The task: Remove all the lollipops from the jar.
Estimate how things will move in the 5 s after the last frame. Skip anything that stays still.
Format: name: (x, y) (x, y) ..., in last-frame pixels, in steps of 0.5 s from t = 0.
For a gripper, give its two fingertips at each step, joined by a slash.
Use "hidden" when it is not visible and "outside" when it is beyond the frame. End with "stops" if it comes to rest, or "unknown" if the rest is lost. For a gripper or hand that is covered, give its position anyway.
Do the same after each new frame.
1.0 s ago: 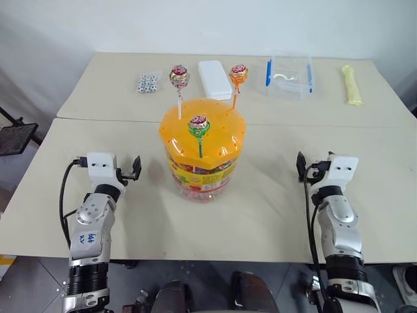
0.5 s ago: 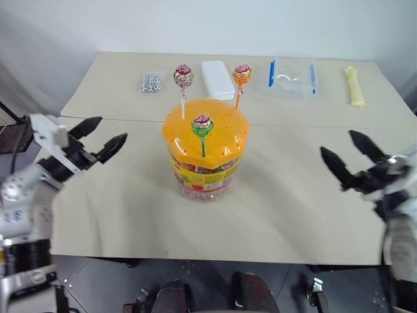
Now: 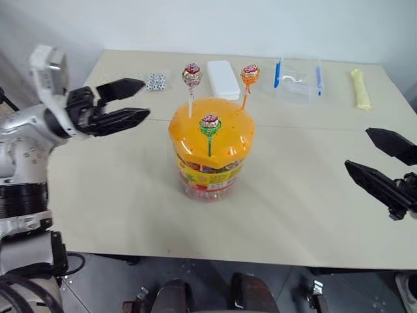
pink lollipop with white stick: (192, 85) (162, 71) (133, 56) (100, 83) (93, 166) (92, 185) (87, 189) stops
orange lollipop: (248, 83) (245, 83) (242, 82) (242, 82) (247, 82) (244, 82) (237, 82) (235, 82) (272, 120) (321, 168) (315, 187)
green lollipop: (210, 132) (207, 132) (204, 132) (203, 132) (208, 131) (205, 131) (199, 133) (197, 134) (194, 134) (190, 134) (190, 135)
left gripper: (145, 83)/(150, 112) (137, 76)/(141, 95) (129, 69)/(131, 79) (108, 98)/(108, 100) (92, 173)/(102, 179) (82, 133)/(97, 150) (102, 105)/(110, 131) (121, 115)/(125, 142) (131, 141)/(133, 174) (145, 173)/(143, 212) (149, 170)/(148, 210)
right gripper: (366, 130)/(345, 162) (349, 132)/(329, 164) (332, 134)/(313, 165) (314, 137)/(296, 168) (300, 153)/(287, 182) (296, 115)/(281, 136) (261, 90)/(248, 104) (226, 91)/(220, 100) (264, 129)/(261, 133) (316, 174)/(314, 175) (318, 167)/(311, 182)

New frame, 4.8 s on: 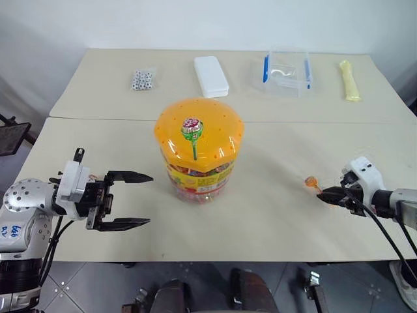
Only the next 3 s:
green lollipop: (192, 135) (186, 134) (189, 135) (186, 135) (259, 91) (328, 146) (343, 196)
left gripper: (154, 179)/(150, 220) (141, 156)/(145, 194) (118, 140)/(127, 173) (125, 149)/(133, 182) (132, 147)/(138, 187) (147, 173)/(148, 217) (154, 183)/(153, 226)
right gripper: (322, 191)/(317, 196) (312, 131)/(303, 162) (199, 119)/(201, 166) (177, 142)/(179, 160) (243, 101)/(242, 109) (324, 152)/(323, 154) (348, 190)/(339, 198)

